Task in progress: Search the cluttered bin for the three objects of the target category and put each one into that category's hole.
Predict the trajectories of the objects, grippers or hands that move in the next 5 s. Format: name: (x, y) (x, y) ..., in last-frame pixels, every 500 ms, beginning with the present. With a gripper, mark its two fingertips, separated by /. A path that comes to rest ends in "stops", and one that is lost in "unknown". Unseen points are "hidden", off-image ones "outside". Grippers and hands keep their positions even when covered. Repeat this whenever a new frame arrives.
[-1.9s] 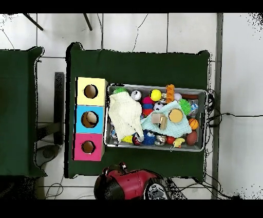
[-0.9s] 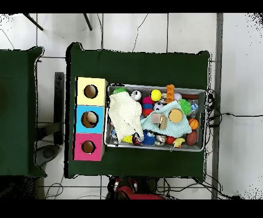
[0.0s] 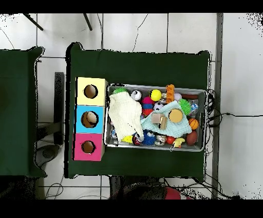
gripper: (129, 187)/(137, 188) (130, 185)/(137, 186) (132, 184)/(139, 186) (133, 185)/(140, 186) (135, 178)/(143, 179) (134, 176)/(142, 176) (136, 176)/(144, 177) (137, 175)/(145, 176) (135, 174)/(143, 176) (135, 170)/(143, 171) (135, 159)/(143, 160)

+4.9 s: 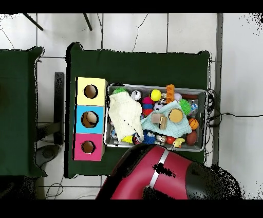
gripper: (134, 162)/(143, 163) (142, 151)/(151, 152) (147, 144)/(154, 145) (147, 143)/(155, 144) (147, 143)/(155, 144) (147, 143)/(154, 145) (147, 145)/(155, 146) (150, 160)/(157, 161) (147, 169)/(155, 171) (146, 172)/(154, 175) (146, 182)/(153, 185)

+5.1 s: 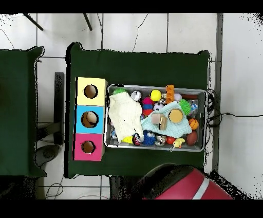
gripper: (146, 183)/(153, 186) (145, 182)/(152, 185) (140, 182)/(148, 185) (136, 179)/(143, 182) (130, 183)/(137, 184) (126, 186)/(134, 188) (124, 185)/(131, 186) (119, 169)/(126, 169) (123, 149)/(130, 150) (125, 147)/(132, 147) (125, 146)/(132, 147)

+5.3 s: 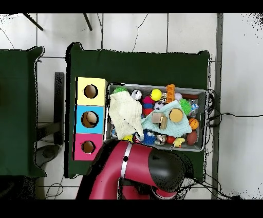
gripper: (125, 146)/(133, 146) (130, 147)/(137, 148) (132, 163)/(138, 166) (131, 166)/(136, 169) (129, 170)/(135, 173) (132, 149)/(139, 151) (136, 150)/(143, 152) (140, 153)/(146, 155) (141, 157)/(148, 160) (140, 165)/(147, 167) (132, 167)/(140, 169)

